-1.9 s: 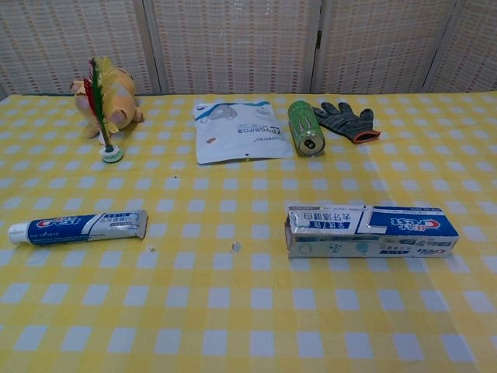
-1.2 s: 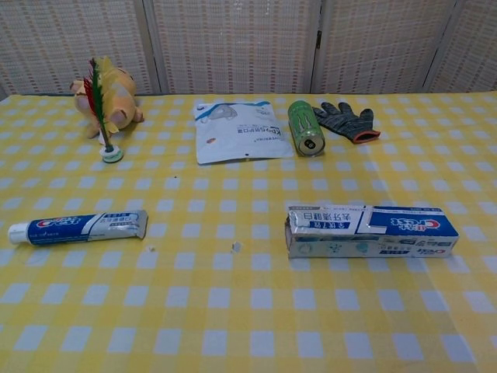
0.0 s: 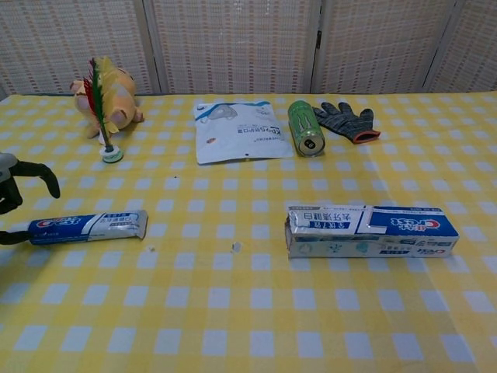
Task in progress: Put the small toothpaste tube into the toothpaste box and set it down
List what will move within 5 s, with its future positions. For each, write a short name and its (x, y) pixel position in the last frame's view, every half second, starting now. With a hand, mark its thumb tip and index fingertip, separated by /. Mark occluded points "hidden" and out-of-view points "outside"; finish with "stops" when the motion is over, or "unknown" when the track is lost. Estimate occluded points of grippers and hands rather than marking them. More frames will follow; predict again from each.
blue and white toothpaste tube: (79, 228) (79, 228) (79, 228) (80, 229) (82, 223) (87, 211) (68, 176) (33, 149) (20, 144) (17, 143) (17, 119)
Crest toothpaste box: (371, 232) (371, 232) (371, 232) (371, 232) (371, 232) (371, 232) (371, 232) (371, 232) (371, 233) (366, 228) (350, 197)
left robot hand: (33, 234)/(57, 197) (63, 239)/(84, 206) (89, 246)/(109, 212) (101, 241)/(115, 213) (105, 229)/(112, 203) (100, 209)/(100, 172) (66, 171)/(56, 112) (24, 139)/(14, 80) (4, 130)/(0, 76) outside outside
right robot hand: outside outside outside outside outside outside (495, 239)/(447, 163) (452, 242)/(412, 179) (404, 246)/(378, 202) (389, 242)/(373, 206) (374, 218)/(366, 180)

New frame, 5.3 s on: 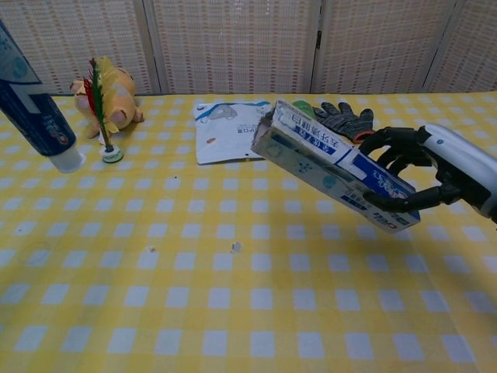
blue and white toothpaste tube: (19, 92) (42, 28) (67, 3) (98, 2) (123, 2) hidden hidden hidden hidden hidden hidden
Crest toothpaste box: (335, 166) (288, 149) (244, 144) (218, 141) (208, 123) (211, 96) (201, 87) (196, 88) (217, 96) (270, 130) (320, 182)
right robot hand: (363, 195)/(360, 153) (321, 187)/(319, 141) (280, 187)/(281, 140) (256, 188)/(258, 140) (247, 178)/(251, 129) (248, 155)/(255, 106) (239, 147)/(247, 95) (233, 148)/(242, 96) (254, 153)/(261, 101) (307, 175)/(307, 124) (352, 212)/(343, 165)

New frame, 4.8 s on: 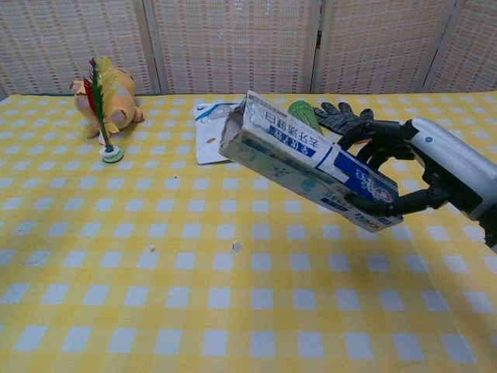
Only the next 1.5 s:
Crest toothpaste box: (310, 162) (335, 210) (339, 240) (339, 240)
right robot hand: (345, 197)/(338, 148) (364, 234)/(350, 191) (380, 240)/(355, 154) outside

